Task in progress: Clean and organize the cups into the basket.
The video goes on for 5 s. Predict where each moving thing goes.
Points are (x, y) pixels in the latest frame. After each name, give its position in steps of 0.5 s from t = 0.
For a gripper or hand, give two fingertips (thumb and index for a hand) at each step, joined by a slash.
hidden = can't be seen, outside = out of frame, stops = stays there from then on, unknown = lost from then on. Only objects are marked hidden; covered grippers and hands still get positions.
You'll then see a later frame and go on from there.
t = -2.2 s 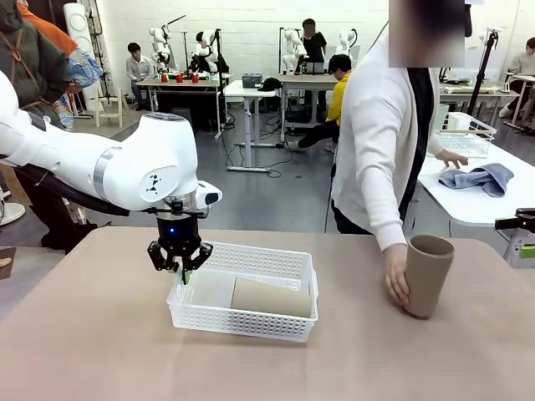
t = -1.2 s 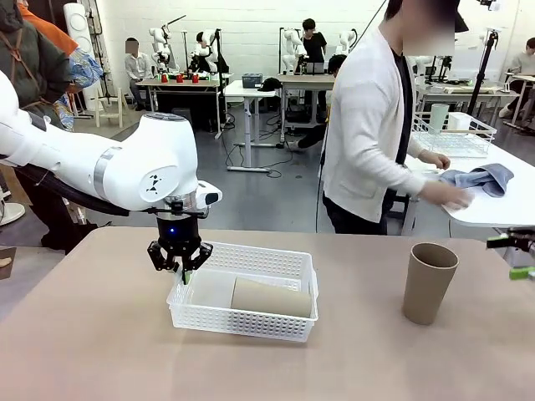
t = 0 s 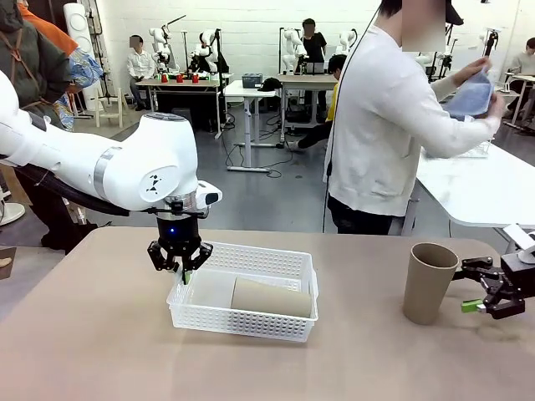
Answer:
brown cup: (429, 284) (429, 284) (429, 284) (431, 284) (440, 247) (449, 190) (445, 187) (372, 191) (305, 221) (284, 242) (275, 247)
light green cup: hidden hidden hidden (451, 104) (454, 122) (454, 125) (456, 126) hidden hidden hidden hidden
blue towel: (470, 96) (466, 121) (470, 127) (475, 125) (468, 130) (467, 126) (465, 127) (458, 141) (454, 153) (449, 156) (446, 156)
hand on the left: (492, 98)/(494, 91) (469, 122)/(477, 119) (463, 128)/(474, 127) (470, 124)/(481, 122) (475, 126)/(487, 124) (476, 129)/(487, 128) (472, 131)/(484, 132) outside (463, 134)/(471, 137) outside outside
hand on the right: (484, 66)/(489, 64) outside outside (445, 95)/(455, 89) (456, 112)/(474, 102) (459, 115)/(474, 106) (457, 115)/(473, 107) outside outside outside outside
robot's right gripper: (447, 279)/(463, 307) (425, 283)/(442, 310) (413, 286)/(430, 314) (412, 298)/(416, 304) (418, 258)/(436, 275) (425, 196)/(442, 207) (424, 199)/(441, 210) (364, 198)/(369, 205) (310, 243)/(308, 252) (294, 246)/(296, 259) (284, 256)/(288, 269)

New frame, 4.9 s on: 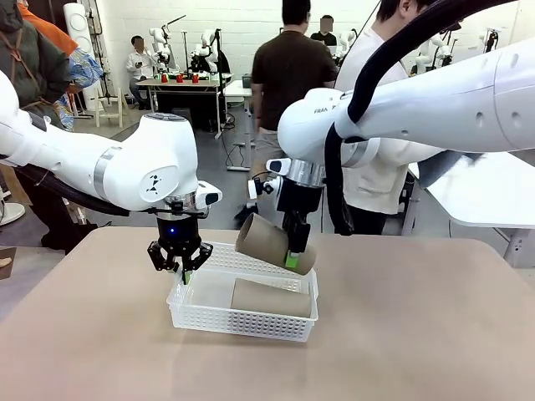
brown cup: (275, 245) (273, 264) (271, 276) stops
light green cup: hidden hidden hidden hidden (452, 131) (454, 129) (452, 129) (453, 124) (460, 116) (468, 123) (469, 126)
blue towel: (446, 157) (447, 152) (446, 151) (443, 151) (456, 156) (463, 157) (459, 155) (459, 150) (473, 130) (471, 138) (483, 169)
hand on the left: outside outside outside outside (455, 136)/(460, 140) (458, 135)/(461, 140) (456, 135)/(459, 140) (458, 129)/(463, 135) (477, 119)/(482, 127) (467, 130)/(478, 132) (474, 170)/(480, 177)
hand on the right: outside outside outside outside (457, 126)/(466, 132) (457, 125)/(469, 128) (453, 122)/(463, 126) (451, 121)/(459, 124) outside outside (451, 140)/(465, 124)
robot's right gripper: (285, 252)/(288, 266) (285, 265)/(291, 280) (282, 260)/(289, 275) (316, 190)/(333, 208) (454, 212)/(487, 233) (455, 225)/(484, 248) stops

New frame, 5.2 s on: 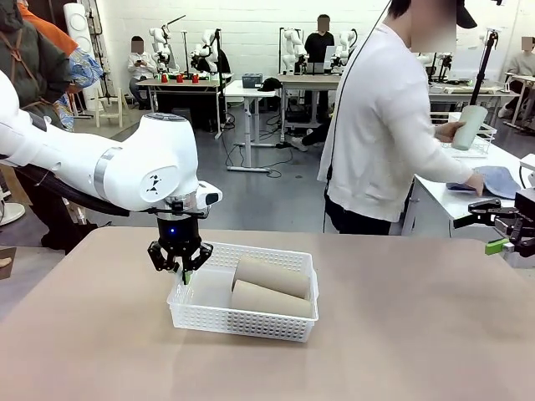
light green cup: (469, 128) (436, 198) (412, 258) (405, 292) stops
blue towel: (487, 182) (485, 182) (484, 182) (484, 182) (484, 182) (483, 176) (476, 161) (471, 167) (465, 174) (462, 181) (463, 184)
hand on the left: (477, 185)/(481, 195) (432, 221)/(435, 238) (399, 258)/(397, 283) (394, 274)/(385, 302) (440, 210)/(440, 224) (496, 157)/(500, 163) (516, 127)/(522, 128) (496, 144)/(501, 147) (484, 163)/(487, 168) (493, 182)/(497, 188) (500, 178)/(506, 184)
hand on the right: (451, 140)/(465, 124) (458, 154)/(472, 148) (460, 164)/(474, 164) (455, 166)/(469, 168) (458, 165)/(469, 166) outside outside outside (436, 134)/(442, 132) (434, 143)/(439, 139) outside
robot's right gripper: (456, 225)/(486, 249) (456, 225)/(486, 249) (456, 225)/(486, 249) (456, 225)/(486, 249) (455, 247)/(480, 269) (446, 270)/(469, 290) (448, 268)/(471, 288) (422, 281)/(444, 302) (404, 277)/(426, 300) (397, 292)/(424, 315) (390, 298)/(419, 320)

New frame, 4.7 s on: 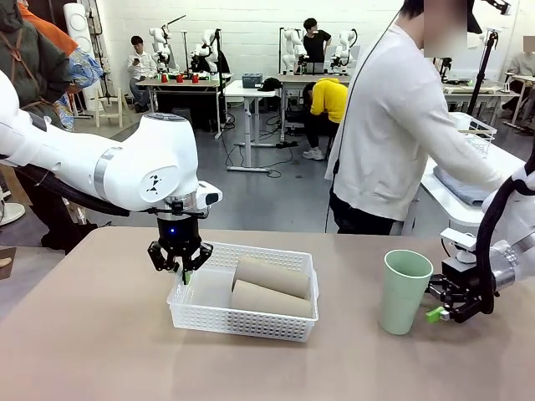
light green cup: (405, 292) (405, 292) (403, 292) (404, 286) (416, 221) (420, 203) (411, 194) (354, 209) (284, 235) (273, 252) (273, 260)
blue towel: (464, 184) (462, 184) (460, 184) (461, 177) (472, 186) stops
hand on the left: (504, 186)/(509, 193) (497, 173)/(504, 178) (464, 174)/(471, 175) (480, 162)/(484, 165) (522, 176)/(529, 183) outside (487, 210)/(501, 219) (489, 210)/(503, 220) stops
hand on the right: outside outside (434, 170)/(438, 167) (436, 163)/(442, 159) outside outside (438, 165)/(448, 166) (439, 166)/(450, 167) stops
robot's right gripper: (397, 295)/(426, 318) (384, 300)/(413, 322) (382, 308)/(399, 321) (383, 302)/(406, 320) (402, 243)/(415, 258) (408, 214)/(420, 227) (407, 217)/(418, 231) (335, 221)/(340, 238) (299, 248)/(300, 262) (290, 264)/(289, 278) (291, 267)/(290, 281)

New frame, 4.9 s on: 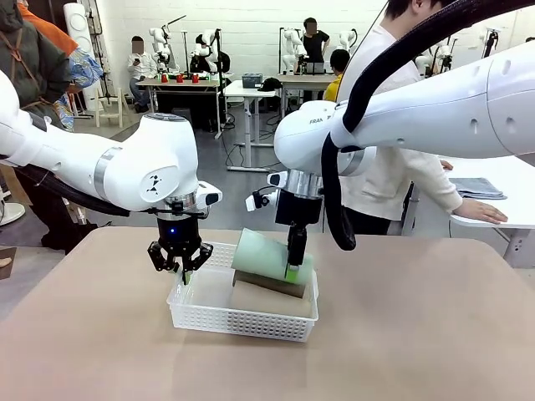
light green cup: (273, 258) (274, 266) (275, 271) stops
robot's right gripper: (291, 268)/(290, 281) (292, 266)/(291, 280) (294, 250)/(296, 263) (361, 220)/(382, 241) (457, 248)/(481, 276) (459, 252)/(479, 277) (459, 250)/(480, 276) (459, 250)/(480, 276) (469, 250)/(491, 269) outside outside

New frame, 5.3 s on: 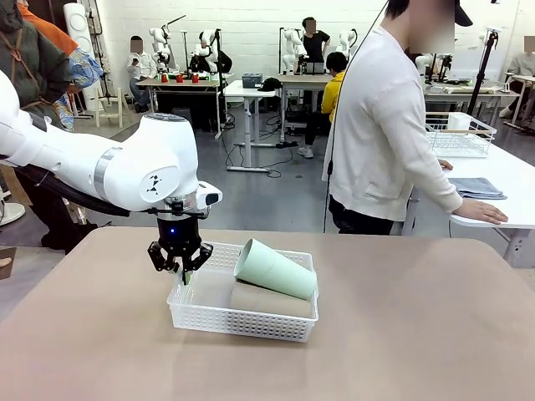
brown cup: (271, 279) (271, 279) (224, 268) (178, 264) (135, 262) stops
light green cup: (275, 271) (275, 271) (228, 260) (180, 255) (136, 252) stops
brown cup: (271, 302) (271, 302) (219, 291) (170, 287) (124, 285) stops
white plastic basket: (244, 292) (244, 292) (195, 282) (150, 278) (108, 276) stops
robot's left gripper: (186, 282)/(184, 281) (186, 282)/(184, 281) (152, 275)/(150, 275) (62, 279)/(60, 279) (65, 270)/(29, 267) (68, 271)/(30, 267) (70, 270)/(28, 265) (82, 258)/(40, 258) (63, 221)/(16, 221) (61, 221)/(13, 222) (53, 215)/(11, 222)

